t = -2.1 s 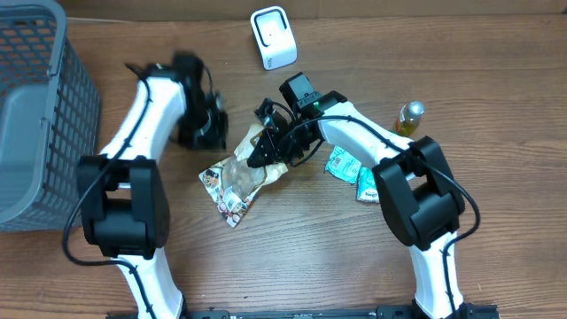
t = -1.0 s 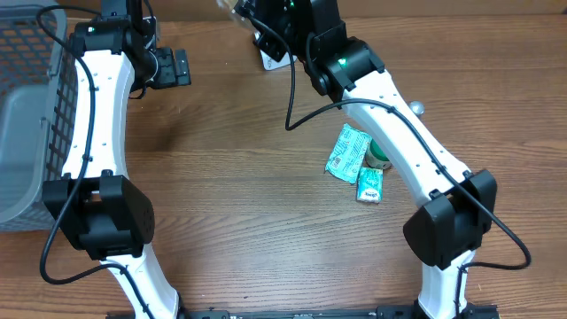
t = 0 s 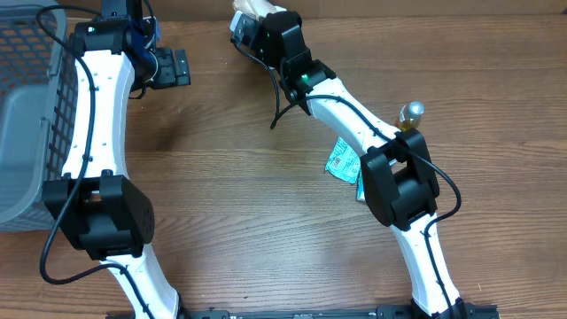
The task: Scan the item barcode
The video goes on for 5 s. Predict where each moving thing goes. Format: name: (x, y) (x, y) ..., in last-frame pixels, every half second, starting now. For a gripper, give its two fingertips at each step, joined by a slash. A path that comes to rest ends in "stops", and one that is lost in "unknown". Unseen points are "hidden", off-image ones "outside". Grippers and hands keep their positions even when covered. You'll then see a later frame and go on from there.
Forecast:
tan and clear snack bag: (257, 5) (254, 14) (257, 33) (284, 95) (304, 146) (297, 150) stops
robot's right gripper: (262, 26)/(263, 25) (256, 43)/(256, 42) (256, 47)/(257, 47) (290, 58)/(290, 58) (314, 139)/(324, 136) (306, 114)/(341, 100) (306, 113)/(341, 99) (306, 113)/(341, 99) (306, 113)/(341, 99) (306, 113)/(341, 99) (333, 77)/(384, 48)

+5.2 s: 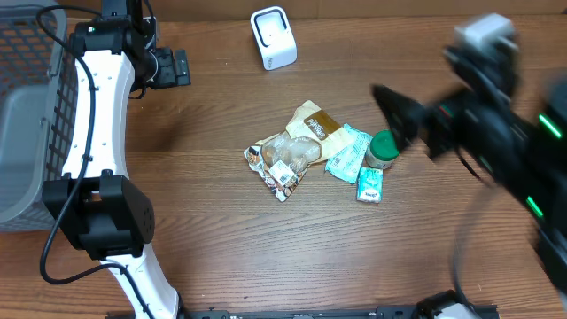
robot's right gripper: (383, 93)/(447, 58) (465, 255)/(539, 226) (424, 212)/(486, 192) (405, 185)/(461, 163) (389, 182)/(433, 167) (382, 187)/(425, 175) stops

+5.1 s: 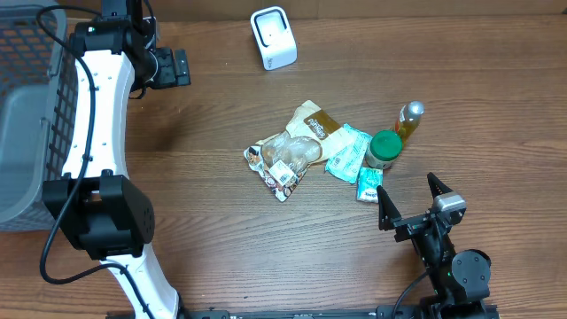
robot's left gripper: (142, 85)/(186, 77) (142, 85)/(186, 77) (142, 85)/(186, 77) (142, 85)/(186, 77) (111, 59)/(164, 50) (102, 113)/(160, 104) (134, 194)/(183, 185) (110, 116)/(170, 118) (98, 151)/(167, 158) (119, 172)/(180, 178) (138, 177)/(188, 177)

